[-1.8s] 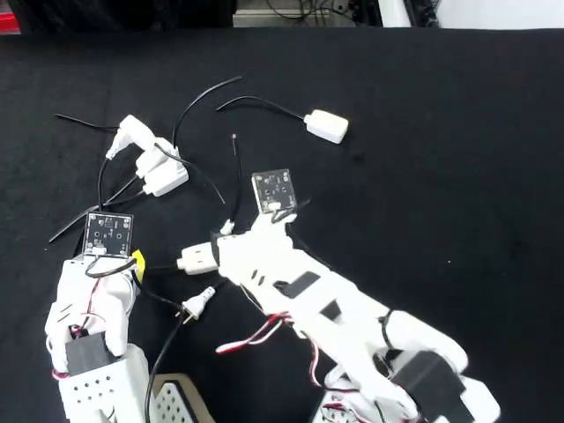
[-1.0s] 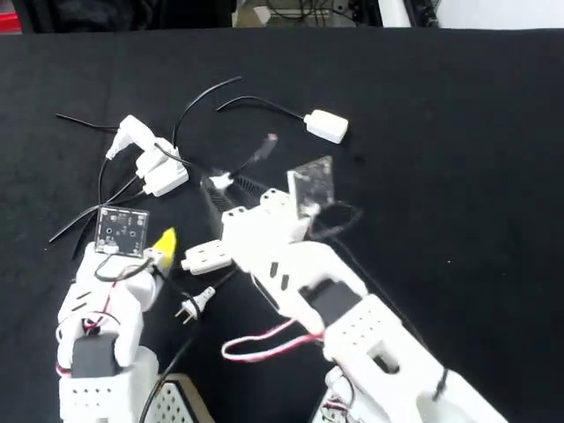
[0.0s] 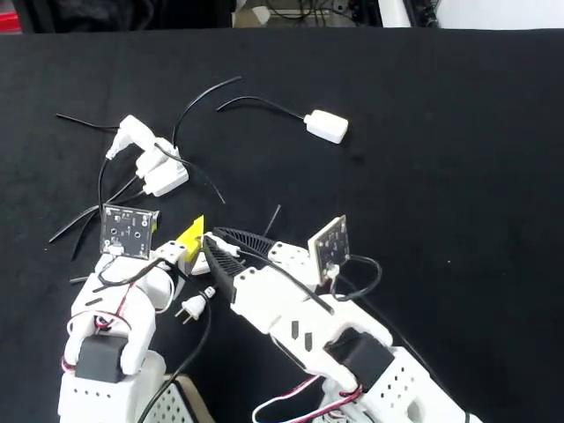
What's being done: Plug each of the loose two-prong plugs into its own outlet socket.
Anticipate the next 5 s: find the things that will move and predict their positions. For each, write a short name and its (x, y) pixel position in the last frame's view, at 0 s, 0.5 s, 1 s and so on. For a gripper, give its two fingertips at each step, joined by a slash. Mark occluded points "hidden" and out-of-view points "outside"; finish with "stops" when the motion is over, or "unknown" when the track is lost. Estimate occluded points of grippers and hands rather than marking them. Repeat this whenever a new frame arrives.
left gripper: (204, 215)/(159, 211) (196, 215)/(152, 213) (189, 227)/(145, 224) (158, 266)/(123, 259) (152, 275)/(119, 267) (152, 275)/(119, 267) (152, 275)/(119, 267) (152, 275)/(119, 267) (184, 273)/(154, 254) (210, 272)/(187, 244) (214, 265)/(196, 239)
right gripper: (203, 236)/(214, 229) (200, 234)/(211, 227) (210, 249)/(222, 241) (211, 256)/(224, 246) (214, 255)/(226, 245) (213, 254)/(225, 244) (208, 255)/(221, 245) (208, 255)/(222, 244) (272, 243)/(292, 231) (321, 234)/(345, 221) (323, 233)/(347, 220)

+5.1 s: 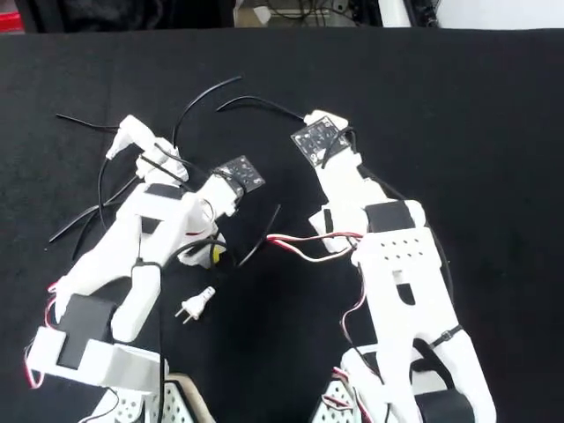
white outlet socket with black cord: (202, 252) (162, 212) stops
white outlet socket with black cord: (327, 126) (327, 126) (327, 126) (325, 130) (324, 135) (323, 139) (331, 111) hidden hidden hidden hidden
left gripper: (214, 262)/(196, 238) (175, 217)/(150, 203) (181, 207)/(150, 196) (180, 232)/(148, 219) (179, 257)/(146, 241) (178, 282)/(144, 264) (177, 278)/(141, 262) (176, 278)/(141, 262) (144, 290)/(112, 276) (134, 298)/(102, 285) (139, 298)/(106, 284)
right gripper: (323, 233)/(347, 220) (335, 229)/(359, 217) (339, 176)/(357, 159) (331, 167)/(347, 147) (323, 157)/(338, 135) (316, 148)/(328, 123) (326, 120)/(338, 97) (281, 139)/(294, 116) (222, 229)/(227, 203) (196, 274)/(195, 246) (195, 275)/(195, 246)

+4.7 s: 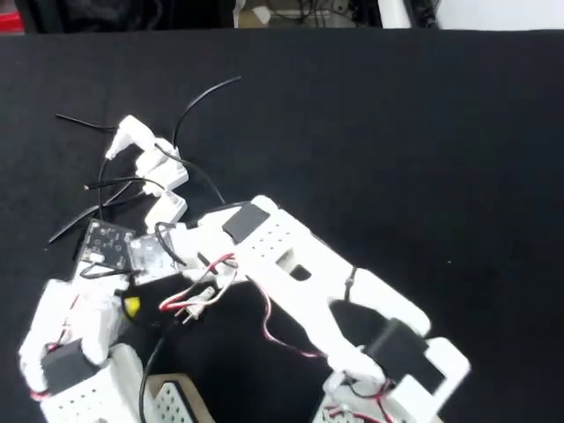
white two-prong plug with black cord: (196, 304) (196, 304) (196, 304) (202, 294) (212, 278) (244, 258) (285, 243) stops
left gripper: (137, 300)/(105, 286) (140, 297)/(106, 283) (142, 294)/(107, 281) (142, 290)/(105, 277) (140, 283)/(102, 273) stops
right gripper: (194, 276)/(193, 248) (196, 274)/(196, 244) (198, 272)/(198, 241) (213, 269)/(212, 242) (236, 264)/(234, 247) (281, 254)/(279, 242) (328, 241)/(333, 229) (309, 244)/(327, 230) (279, 251)/(300, 237) stops

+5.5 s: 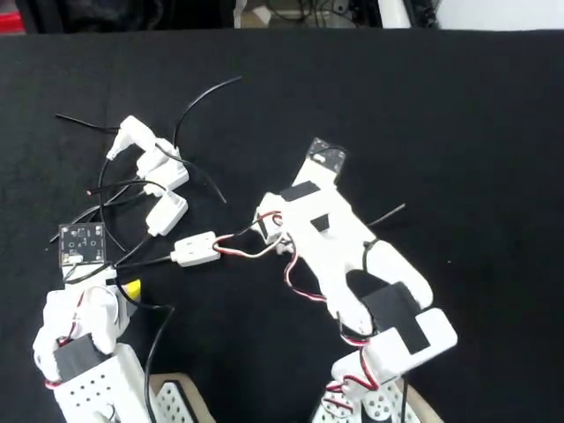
white two-prong plug with black cord: (287, 244) (288, 246) (291, 249) (294, 252) (295, 255) (296, 257) (295, 256) (300, 241) (291, 199) (248, 182) (217, 192)
left gripper: (139, 280)/(100, 270) (139, 280)/(100, 270) (139, 281)/(100, 270) (139, 281)/(100, 271) (139, 281)/(100, 271) (139, 281)/(100, 271) (139, 281)/(100, 271) (140, 282)/(101, 271) (145, 281)/(107, 269) (153, 243)/(98, 230) (186, 227)/(126, 214)
right gripper: (282, 249)/(295, 240) (282, 247)/(296, 242) (285, 250)/(298, 243) (288, 254)/(300, 246) (289, 257)/(301, 248) (289, 258)/(301, 249) (287, 257)/(300, 248) (293, 241)/(306, 234) (282, 202)/(299, 194) (240, 181)/(259, 173) (209, 189)/(228, 181)

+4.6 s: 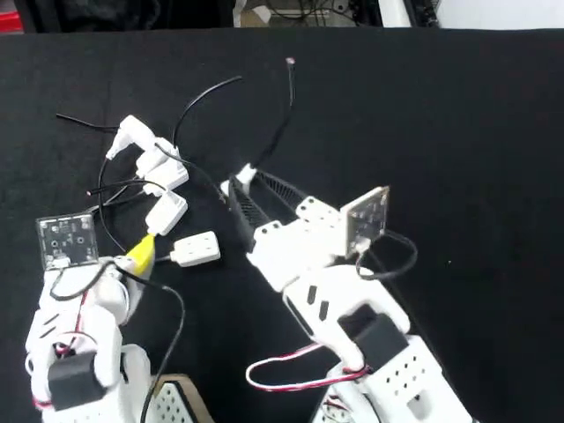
white two-prong plug with black cord: (239, 181) (212, 195) (203, 204) (204, 215) (207, 225) (208, 231) hidden hidden hidden hidden hidden
left gripper: (154, 234)/(95, 220) (194, 225)/(134, 212) (197, 224)/(136, 212) (201, 236)/(148, 222) (205, 246)/(161, 230) (204, 250)/(165, 232) (176, 245)/(134, 233) (153, 255)/(110, 246) (133, 269)/(91, 262) (134, 271)/(92, 263) (136, 273)/(94, 265)
right gripper: (231, 178)/(250, 170) (203, 191)/(222, 184) (196, 198)/(217, 194) (196, 211)/(217, 204) (198, 222)/(219, 214) (196, 231)/(216, 224) (203, 236)/(219, 229) (209, 240)/(224, 233) (214, 243)/(228, 236) (207, 244)/(222, 237) (201, 239)/(216, 234)

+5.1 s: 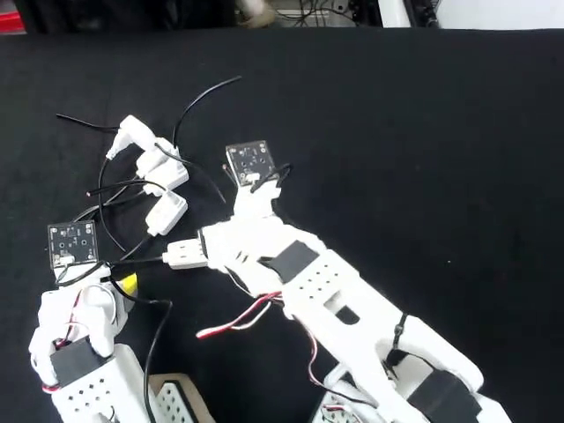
white outlet socket with black cord: (188, 254) (188, 254) (188, 254) (188, 254) (188, 254) (188, 254) (188, 257) (190, 264) (192, 269) (195, 259) (199, 245)
left gripper: (136, 273)/(94, 265) (136, 274)/(94, 265) (137, 277)/(97, 267) (149, 275)/(109, 265) (157, 259)/(115, 249) (163, 246)/(125, 246) (173, 244)/(144, 258) (197, 254)/(168, 264) (217, 260)/(188, 267) (225, 249)/(192, 256) (201, 222)/(173, 238)
right gripper: (200, 238)/(215, 234) (202, 244)/(217, 240) (203, 244)/(218, 240) (204, 244)/(219, 239) (290, 241)/(305, 236) (344, 245)/(359, 239) (347, 252)/(362, 247) stops

